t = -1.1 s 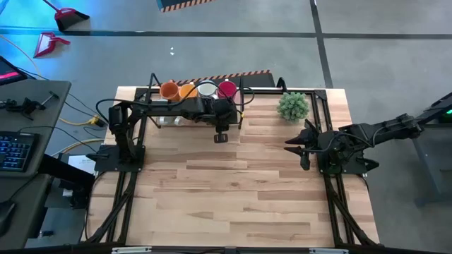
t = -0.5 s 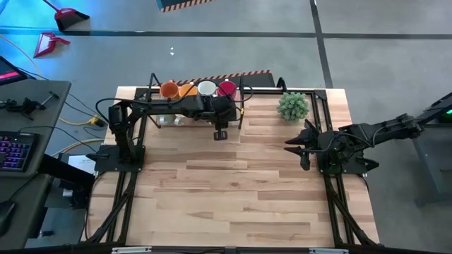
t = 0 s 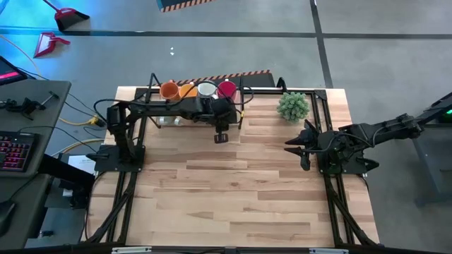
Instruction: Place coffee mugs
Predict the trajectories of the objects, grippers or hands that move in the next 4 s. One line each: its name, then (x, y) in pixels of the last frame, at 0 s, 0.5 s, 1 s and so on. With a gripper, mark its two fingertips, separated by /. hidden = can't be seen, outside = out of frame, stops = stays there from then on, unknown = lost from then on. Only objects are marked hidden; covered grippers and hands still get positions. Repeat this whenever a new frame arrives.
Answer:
robot's left gripper: (228, 122)/(228, 125) (207, 139)/(207, 142) (189, 140)/(190, 142) (187, 137)/(188, 140) (189, 139)/(190, 142) (184, 143)/(184, 145) (181, 146)/(181, 148) stops
robot's right gripper: (284, 148)/(285, 144) (285, 148)/(285, 143) (289, 143)/(289, 138) (283, 149)/(284, 144) (282, 153)/(281, 148) stops

